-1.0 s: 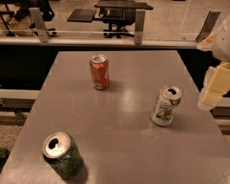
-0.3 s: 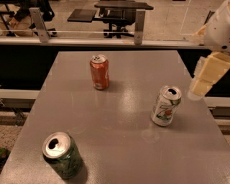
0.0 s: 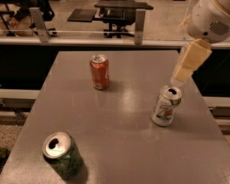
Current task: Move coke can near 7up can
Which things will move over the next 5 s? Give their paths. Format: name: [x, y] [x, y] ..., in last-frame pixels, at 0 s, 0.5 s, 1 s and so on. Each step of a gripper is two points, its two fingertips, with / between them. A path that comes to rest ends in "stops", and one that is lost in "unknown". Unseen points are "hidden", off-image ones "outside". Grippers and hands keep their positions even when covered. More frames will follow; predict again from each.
red coke can: [100, 72] [100, 72] [100, 72] [100, 72] [100, 72] [100, 72] [100, 72] [102, 72] [111, 72] [122, 77] [133, 83]
robot gripper: [175, 84]/[179, 28] [149, 70]/[155, 24] [126, 70]/[134, 31] [109, 74]/[118, 39] [102, 77]/[111, 44] [95, 80]/[104, 50] [93, 77]/[98, 62] [96, 76]/[100, 64] [104, 75]/[109, 64] [116, 80]/[120, 68] [126, 86]/[130, 74]

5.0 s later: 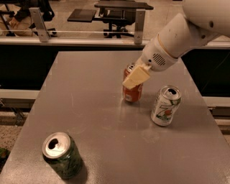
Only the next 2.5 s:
red coke can: [133, 83] [137, 86] [142, 89] [145, 91] [147, 92] [148, 92]
robot gripper: [126, 86]/[130, 74] [131, 89]/[135, 77] [136, 93]/[139, 80] [139, 96]/[143, 80] [139, 98]/[145, 77] [139, 100]/[146, 75]

